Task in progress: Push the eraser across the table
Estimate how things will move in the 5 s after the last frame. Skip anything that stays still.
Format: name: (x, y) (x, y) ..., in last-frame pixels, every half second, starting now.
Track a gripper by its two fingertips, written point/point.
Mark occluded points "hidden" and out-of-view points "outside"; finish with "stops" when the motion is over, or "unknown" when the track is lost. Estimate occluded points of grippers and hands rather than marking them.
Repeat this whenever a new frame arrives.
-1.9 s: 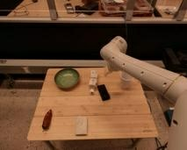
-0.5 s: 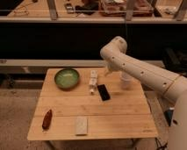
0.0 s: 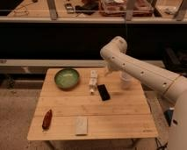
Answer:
black rectangular eraser: (104, 93) (104, 93) (104, 93) (104, 93) (104, 93) (104, 93) (103, 93) (101, 93) (97, 94) (93, 93) (88, 93)
white power strip: (93, 82) (93, 82) (93, 82) (93, 82) (93, 82) (93, 82) (93, 82) (92, 82) (91, 81) (90, 80) (89, 79)
robot's right gripper: (125, 72)/(106, 75) (125, 72)/(106, 75) (121, 75)/(103, 76) (116, 79)/(107, 78) (110, 85)/(109, 85) (108, 87)/(107, 87) (108, 90)/(107, 90) (105, 89)/(104, 89) (100, 92)/(99, 92) (97, 90)/(96, 90) (91, 88)/(90, 88)

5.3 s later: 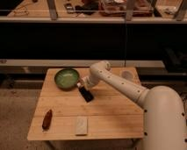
black rectangular eraser: (86, 94) (84, 97) (82, 99) (82, 100) (82, 100) (82, 100) (82, 100) (82, 100) (82, 100) (81, 102) (79, 104)
robot's right gripper: (87, 88)/(87, 89) (85, 92)/(84, 92) (81, 97)/(80, 98) (78, 102)/(77, 102) (92, 86)/(91, 86) (94, 84)/(93, 85) (88, 85)/(88, 86) (87, 87)/(87, 88) (85, 91)/(85, 92) (83, 94)/(83, 95) (79, 98)/(79, 99)

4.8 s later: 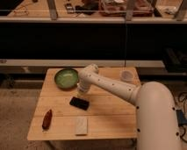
black rectangular eraser: (79, 103) (79, 106) (78, 108) (78, 110) (77, 114) (77, 117) (77, 118) (77, 119) (77, 120) (77, 121) (77, 121)
flat off-white block: (82, 126) (82, 126) (82, 126) (82, 127) (82, 129) (82, 132) (82, 133) (82, 134) (82, 135) (82, 136) (82, 137)
robot's right gripper: (80, 96)/(80, 97) (79, 99)/(79, 100) (79, 101)/(79, 102) (79, 104)/(78, 105) (78, 108)/(77, 109) (77, 110)/(77, 111) (78, 111)/(77, 112) (78, 112)/(78, 113) (80, 112)/(80, 113) (80, 115)/(79, 116) (80, 114)/(79, 116)

